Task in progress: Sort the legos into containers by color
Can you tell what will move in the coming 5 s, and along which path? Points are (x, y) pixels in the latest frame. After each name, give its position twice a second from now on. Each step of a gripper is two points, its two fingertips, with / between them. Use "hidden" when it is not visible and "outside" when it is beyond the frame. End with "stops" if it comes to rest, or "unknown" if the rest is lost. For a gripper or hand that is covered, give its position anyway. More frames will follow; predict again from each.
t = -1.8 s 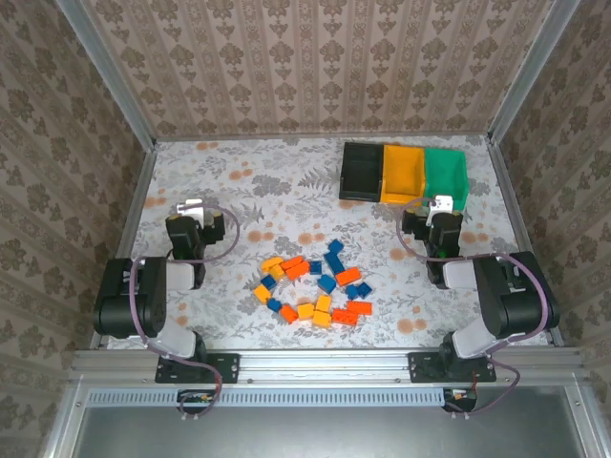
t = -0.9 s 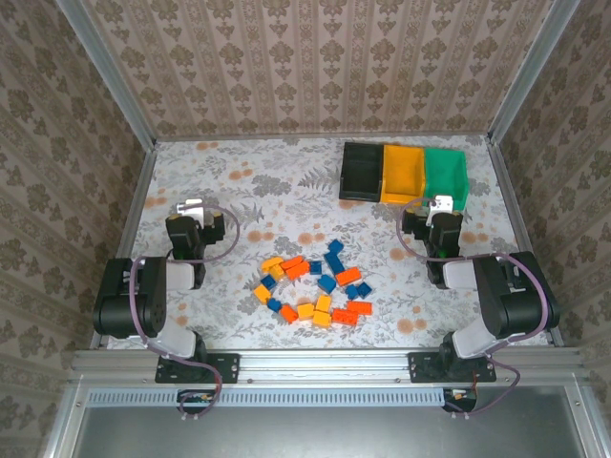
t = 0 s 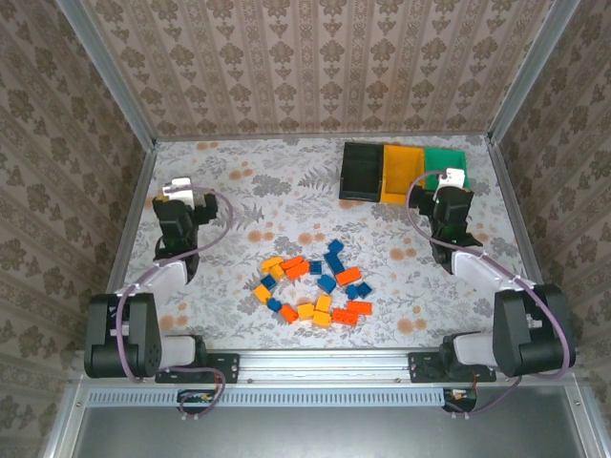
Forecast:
black, yellow and green three-bin tray: (404, 175) (404, 175) (406, 175) (369, 188) (336, 200) (318, 207) (316, 213) stops
robot's left gripper: (169, 195)/(204, 191) (152, 213)/(172, 188) (172, 220)/(187, 195) (196, 228)/(216, 206) (197, 231)/(221, 210) (193, 241)/(217, 220) (193, 243)/(218, 222) (205, 241)/(233, 225) (209, 243)/(237, 228) stops
robot's right gripper: (420, 184)/(455, 189) (425, 165)/(452, 178) (420, 176)/(437, 185) (414, 186)/(421, 189) (348, 209)/(355, 209) (335, 216)/(342, 216) (330, 225)/(346, 226) (341, 230)/(363, 230) (363, 284)/(384, 280) (373, 280)/(391, 278) (367, 284)/(389, 281)

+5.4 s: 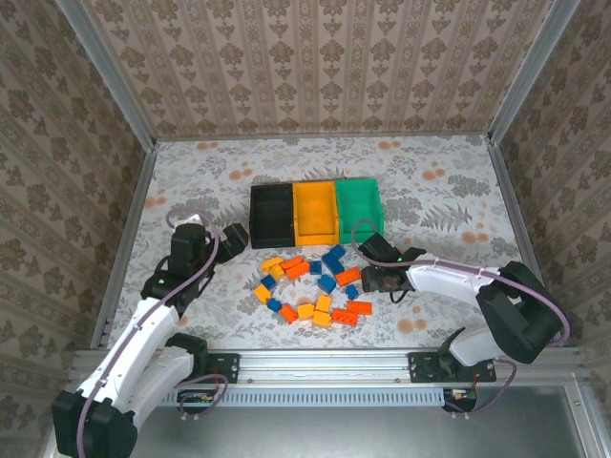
yellow lego brick: (262, 294) (262, 294) (262, 294) hidden hidden hidden hidden hidden (275, 223) (275, 217) (275, 217)
robot's left gripper: (212, 245)/(240, 230) (212, 246)/(240, 231) (218, 257)/(245, 243) (235, 268)/(262, 261) (247, 294)/(274, 294) (249, 293)/(267, 292) (245, 283)/(260, 282) (257, 216)/(271, 214) (260, 206)/(286, 204) (213, 213)/(248, 205) (195, 230)/(229, 219)
robot's right gripper: (370, 281)/(390, 279) (369, 268)/(379, 267) (352, 215)/(362, 216) (348, 209)/(369, 210) (354, 230)/(375, 231) (355, 227)/(376, 229) (357, 227)/(379, 228) (361, 235)/(382, 237) (359, 246)/(380, 246) (293, 299)/(307, 285) (284, 319)/(294, 304)

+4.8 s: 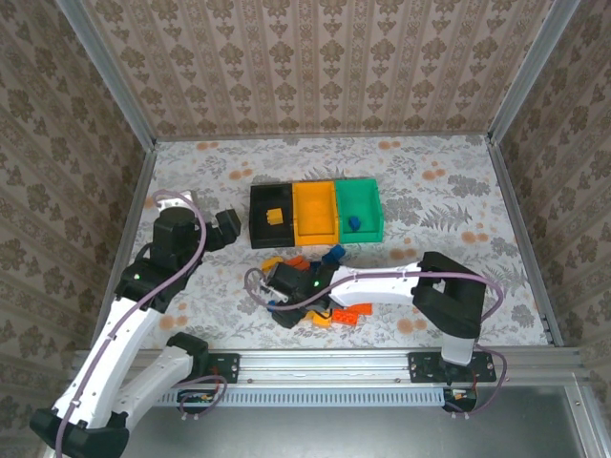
small blue lego brick: (274, 307) (273, 307) (272, 306) (272, 306) (272, 306) hidden hidden hidden hidden hidden (361, 201)
robot's left gripper: (195, 226)/(230, 215) (194, 231)/(228, 219) (199, 234)/(232, 222) (222, 252)/(253, 243) (244, 274)/(274, 271) (255, 303)/(280, 306) (257, 304)/(269, 306) (285, 260)/(296, 262) (345, 194)/(355, 196) (352, 192)/(375, 197) (302, 212)/(334, 217)
robot's right gripper: (281, 316)/(292, 300) (287, 319)/(293, 308) (292, 293)/(299, 286) (310, 218)/(319, 216) (309, 217)/(329, 213) (329, 236)/(350, 234) (333, 233)/(354, 231) (358, 241)/(379, 242) (373, 253)/(395, 255) (374, 255)/(396, 257) (351, 281)/(370, 277)

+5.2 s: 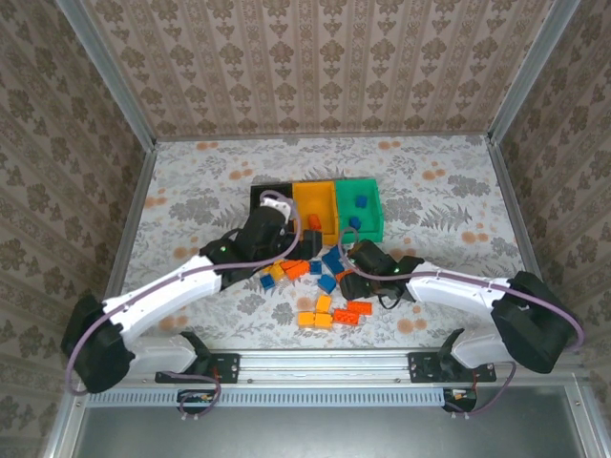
robot's left gripper: (284, 231)/(316, 236) (255, 251)/(288, 250) (250, 257)/(283, 255) (244, 264)/(276, 261) (238, 270)/(270, 266) (242, 276)/(274, 274) (250, 283)/(276, 285) (260, 278)/(275, 280) (265, 271)/(278, 273) (327, 204)/(340, 207) (352, 190)/(373, 196)
robot's right gripper: (347, 286)/(365, 281) (348, 294)/(361, 290) (352, 273)/(359, 271) (353, 204)/(361, 204) (347, 197)/(365, 199) (351, 225)/(371, 225) (356, 232)/(377, 232) (358, 230)/(379, 230) (363, 231)/(383, 232) (375, 248)/(396, 250) (377, 248)/(399, 251)

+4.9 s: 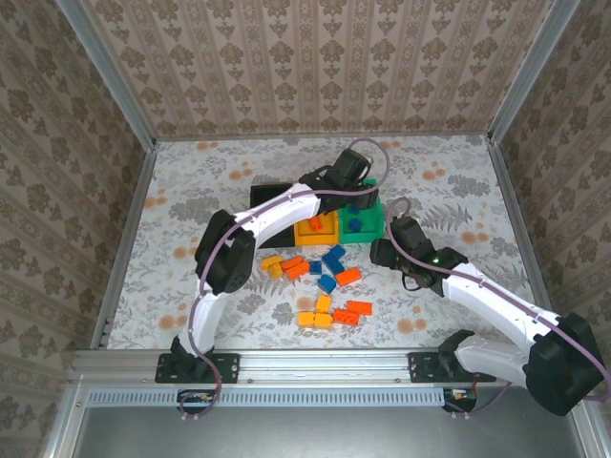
short orange lego brick: (314, 222) (314, 222) (314, 222) (314, 222) (314, 222) (314, 222) hidden hidden (324, 200) stops
long orange lego brick: (348, 277) (348, 277) (348, 277) hidden hidden hidden (314, 224) (315, 227) (319, 224) stops
robot's left gripper: (353, 190)/(371, 195) (333, 194)/(364, 202) (286, 243)/(319, 250) (265, 250)/(299, 254) (259, 253)/(293, 256) (250, 261)/(284, 262) (248, 269)/(281, 269) (251, 272)/(283, 273) (289, 284)/(317, 297) (289, 306)/(313, 320) (269, 302)/(295, 311)
robot's right gripper: (377, 248)/(398, 251) (372, 253)/(394, 255) (346, 287)/(370, 281) (339, 284)/(366, 275) (341, 277)/(359, 271) (329, 247)/(349, 241) (306, 219)/(324, 215) (303, 213)/(328, 208) (334, 241)/(360, 238) (348, 247)/(374, 244) (349, 243)/(376, 241)

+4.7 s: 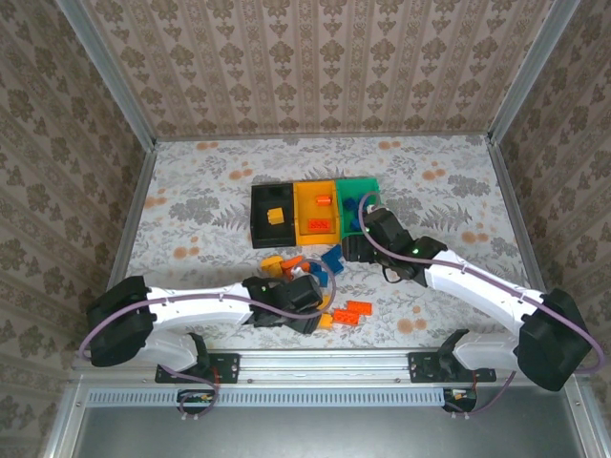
yellow lego brick: (276, 216) (276, 216) (276, 216) (276, 216) (276, 216) (271, 221) hidden hidden hidden (266, 225) (265, 224)
robot's left gripper: (289, 307)/(311, 318) (273, 302)/(300, 313) (268, 308)/(291, 315) (276, 302)/(290, 307) (262, 232)/(276, 232) (266, 206)/(289, 205) (265, 213)/(299, 214) (250, 252)/(283, 251) (247, 252)/(280, 250) (239, 264)/(272, 262) (231, 278)/(263, 274)
robot's right gripper: (349, 244)/(376, 242) (350, 242)/(377, 241) (353, 240)/(380, 239) (354, 239)/(381, 238) (355, 238)/(382, 238) (353, 243)/(380, 242) (322, 286)/(347, 277) (309, 301)/(331, 289) (323, 299)/(336, 292) (307, 262)/(321, 256) (274, 216)/(288, 211)

